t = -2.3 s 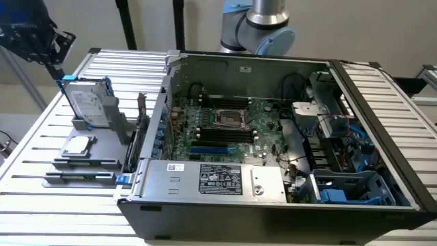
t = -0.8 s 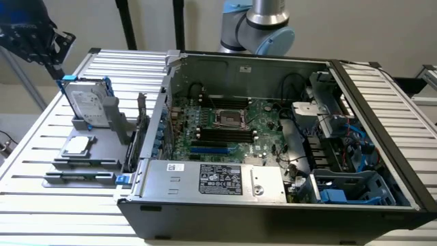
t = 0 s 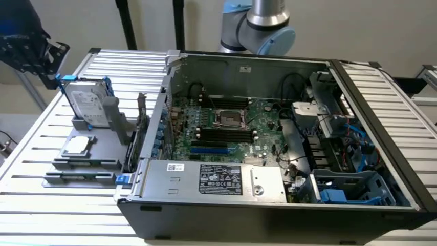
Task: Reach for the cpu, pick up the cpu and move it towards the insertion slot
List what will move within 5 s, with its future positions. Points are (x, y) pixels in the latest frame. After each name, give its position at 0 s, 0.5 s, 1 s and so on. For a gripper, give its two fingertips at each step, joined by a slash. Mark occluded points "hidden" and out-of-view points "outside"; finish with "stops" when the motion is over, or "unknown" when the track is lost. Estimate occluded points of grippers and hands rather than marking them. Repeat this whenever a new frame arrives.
gripper: (57, 90)/(57, 90) (54, 97)/(54, 97) (53, 100)/(53, 100) (55, 101)/(51, 101) (60, 101)/(45, 100) (65, 101)/(39, 100) (68, 103)/(36, 101) (69, 107)/(38, 106) (70, 111)/(39, 110) (72, 115)/(41, 114) (74, 119)/(43, 117)

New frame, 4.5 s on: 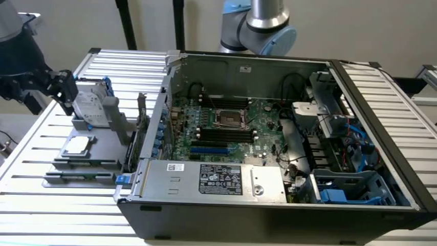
gripper: (72, 115)/(41, 114) (74, 119)/(43, 117) (76, 122)/(46, 121) (77, 124)/(48, 123) (79, 127)/(50, 126) (80, 130)/(52, 128) (81, 132)/(53, 131) (83, 134)/(55, 133) (84, 136)/(57, 135) (85, 139)/(58, 138) (86, 141)/(60, 140)

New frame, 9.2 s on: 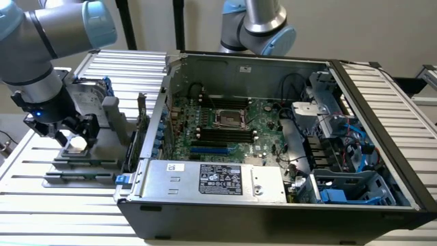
square silver CPU chip: (77, 146) (77, 145) (78, 145) (78, 145) (78, 145) (78, 145) (76, 143) (72, 139) (68, 133) (64, 126) (60, 120)
gripper: (90, 144)/(64, 143) (90, 144)/(65, 143) (90, 144)/(65, 143) (88, 144)/(67, 143) (87, 144)/(68, 144) (87, 144)/(68, 144) (87, 143)/(68, 143) (85, 140)/(65, 139) (81, 135)/(61, 134) (78, 129)/(57, 128) (75, 123)/(54, 122)

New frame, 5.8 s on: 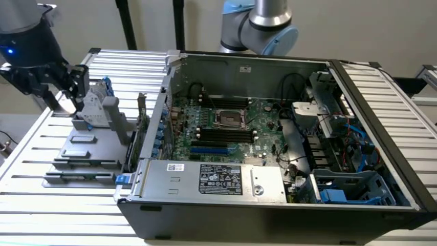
square silver CPU chip: (65, 108) (73, 101) (82, 95) (92, 91) (103, 87) (115, 85) (127, 83) (139, 81) (152, 80) (164, 78) (177, 77)
gripper: (80, 114)/(58, 112) (88, 107)/(65, 106) (98, 102)/(74, 101) (108, 99)/(84, 97) (119, 95)/(95, 94) (130, 93)/(107, 91) (142, 91)/(118, 89) (154, 88)/(130, 87) (165, 87)/(142, 85) (177, 87)/(154, 86) (189, 88)/(166, 86)

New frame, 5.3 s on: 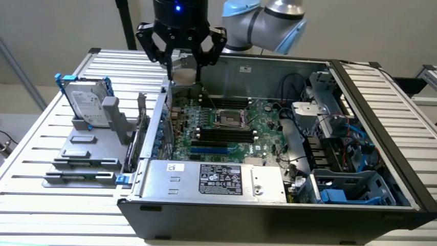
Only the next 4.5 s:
square silver CPU chip: (184, 77) (197, 77) (206, 75) (214, 73) (221, 70) (226, 67) (230, 64) (232, 63) stops
gripper: (195, 88)/(173, 86) (207, 87)/(184, 86) (217, 86)/(195, 85) (225, 84)/(203, 82) (231, 80)/(210, 79) (236, 77)/(215, 75) (239, 74)/(219, 72) (242, 71)/(222, 70) stops

